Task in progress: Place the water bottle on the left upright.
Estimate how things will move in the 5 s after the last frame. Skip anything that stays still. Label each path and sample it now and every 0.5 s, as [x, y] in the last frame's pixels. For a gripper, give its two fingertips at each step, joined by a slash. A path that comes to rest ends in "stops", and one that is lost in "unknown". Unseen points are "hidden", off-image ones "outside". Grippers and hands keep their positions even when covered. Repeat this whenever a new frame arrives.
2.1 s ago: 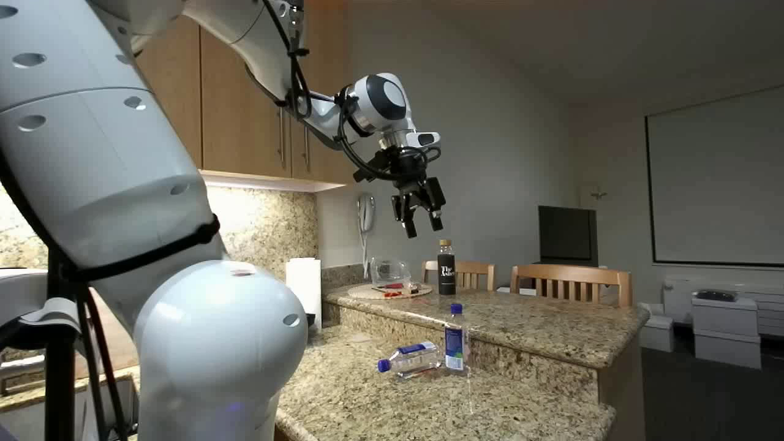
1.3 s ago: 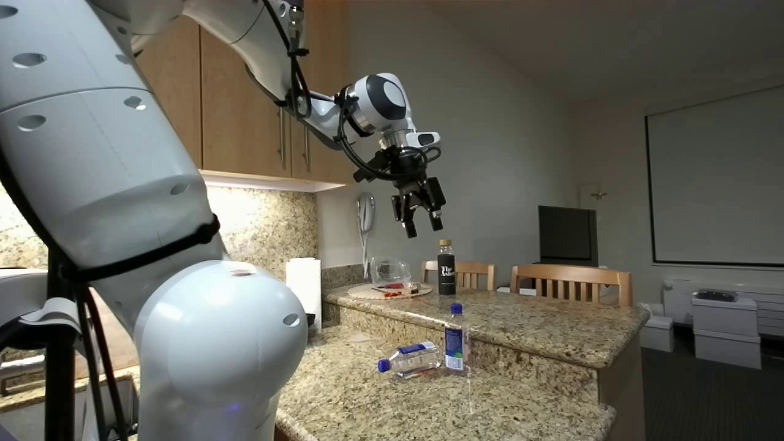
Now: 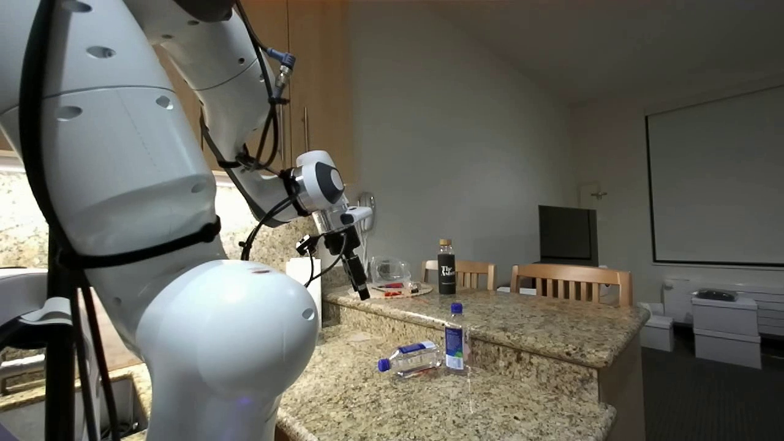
gripper: [366, 298]/[360, 290] [363, 302]/[357, 294] [349, 327]/[338, 319] [358, 343]/[345, 334] [359, 347]/[347, 336] [362, 348]/[350, 337] [382, 360]/[368, 348] stops

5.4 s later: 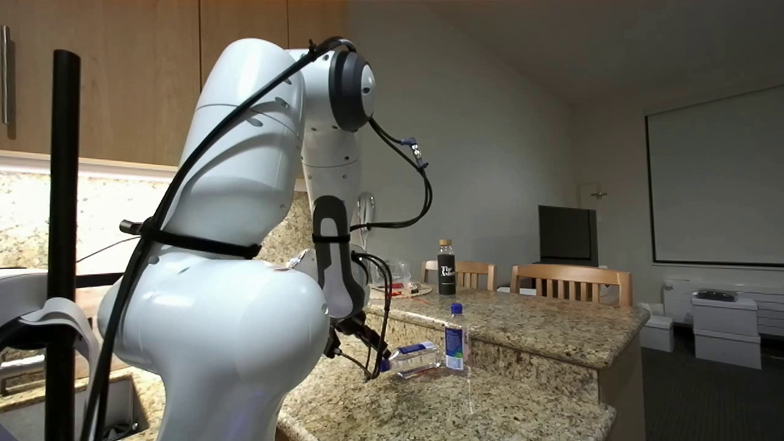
clear water bottle with blue cap: [413, 360] [413, 360] [413, 360] [414, 358] [415, 355] [416, 353] [420, 349] [427, 343] [432, 339] [435, 337] [437, 336]
gripper: [387, 355]/[371, 343] [389, 369]/[373, 357] [394, 378]/[380, 365] [395, 372]/[388, 367] [390, 370]/[388, 369] [392, 360]/[391, 359] [400, 351]/[399, 350] [403, 341]/[402, 340] [413, 319]/[412, 318] [422, 313]/[421, 312] [431, 315]/[430, 314]

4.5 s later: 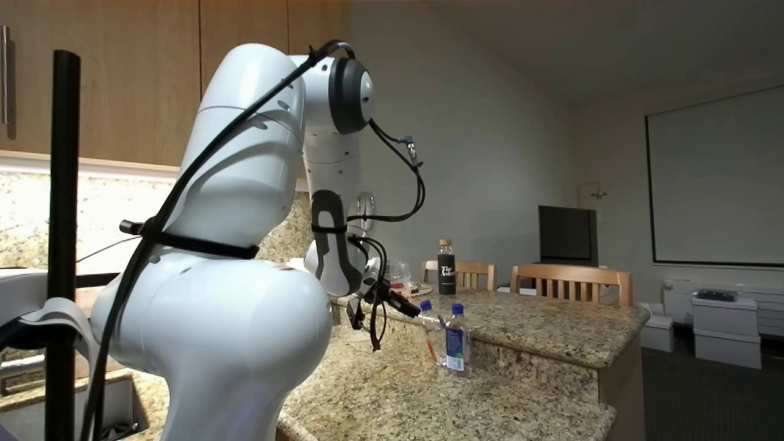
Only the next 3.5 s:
gripper: [421, 313]/[420, 312] [430, 315]/[429, 314] [423, 315]/[422, 314] [397, 339]/[395, 337] [368, 379]/[367, 378] [357, 361]/[355, 362] [395, 299]/[388, 302] [412, 280]/[394, 287]

